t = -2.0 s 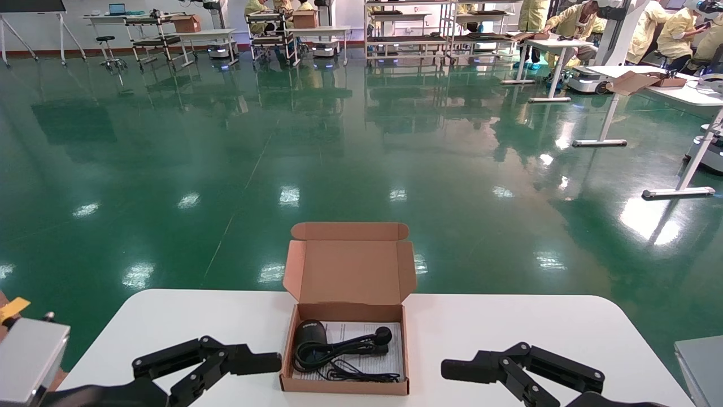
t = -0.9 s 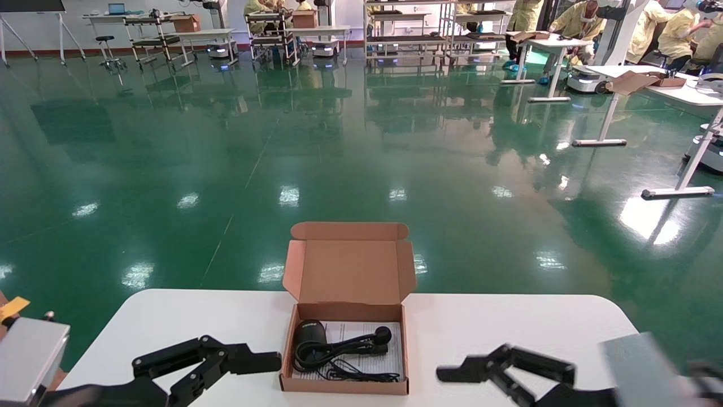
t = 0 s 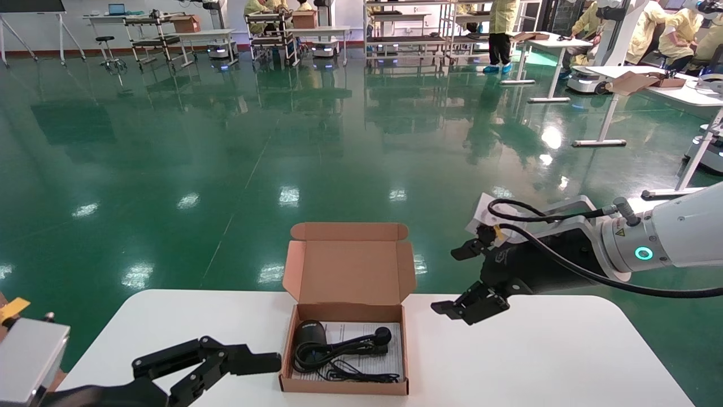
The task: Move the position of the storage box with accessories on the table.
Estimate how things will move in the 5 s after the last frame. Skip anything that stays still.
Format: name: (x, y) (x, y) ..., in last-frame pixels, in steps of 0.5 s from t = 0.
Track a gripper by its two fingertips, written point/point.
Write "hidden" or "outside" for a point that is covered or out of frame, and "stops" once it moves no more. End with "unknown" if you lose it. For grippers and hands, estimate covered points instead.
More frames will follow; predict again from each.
open cardboard box with accessories: (348, 310) (348, 310) (348, 310) (348, 310) (348, 310) (348, 310) (348, 310) (348, 310) (348, 310) (345, 312) (338, 321)
robot's right gripper: (443, 325)/(455, 281) (459, 321)/(482, 292) (425, 339)/(456, 323) (406, 341)/(441, 332) (400, 358)/(436, 348) (387, 365)/(423, 354) (391, 361)/(426, 352) (393, 359)/(425, 352) (394, 361)/(415, 356) (402, 356)/(409, 354) (410, 348)/(413, 347)

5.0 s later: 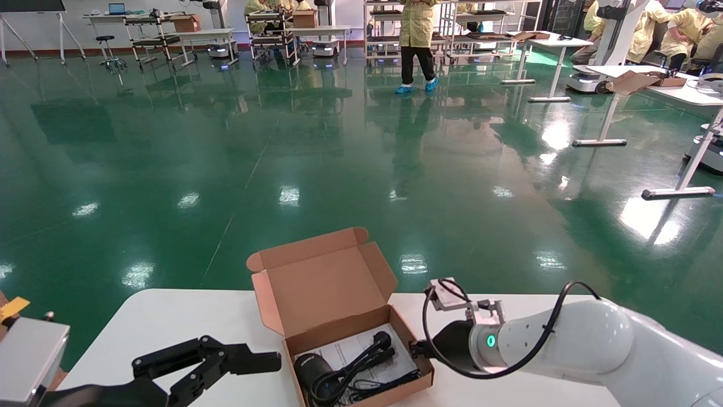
open cardboard box with accessories: (338, 321) (374, 293) (467, 252) (562, 246) (574, 285) (575, 303) (568, 308) (561, 312) stops
robot's right gripper: (410, 348)/(413, 347) (444, 310)/(446, 309) (531, 276)/(533, 276) (630, 274)/(633, 273) (652, 321)/(655, 321) (650, 352)/(653, 352) (639, 354)/(642, 353) (638, 348)/(643, 347) (633, 327)/(652, 326) (585, 281)/(619, 281) (543, 245)/(578, 247)

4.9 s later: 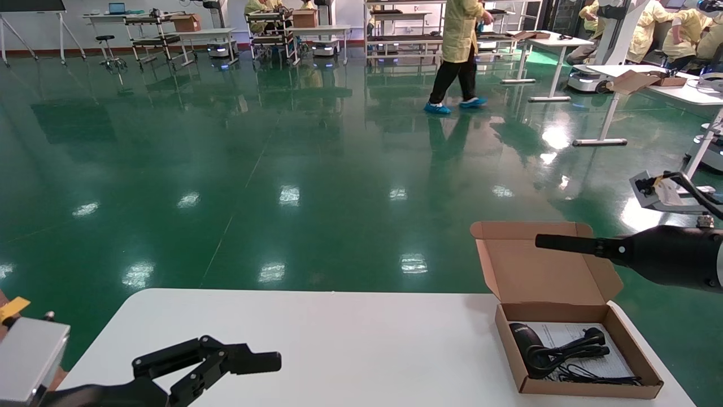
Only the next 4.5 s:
robot's right gripper: (545, 247)/(580, 249) (524, 256)/(558, 257) (479, 281)/(506, 272) (453, 317)/(474, 290) (447, 402)/(457, 332) outside outside outside stops

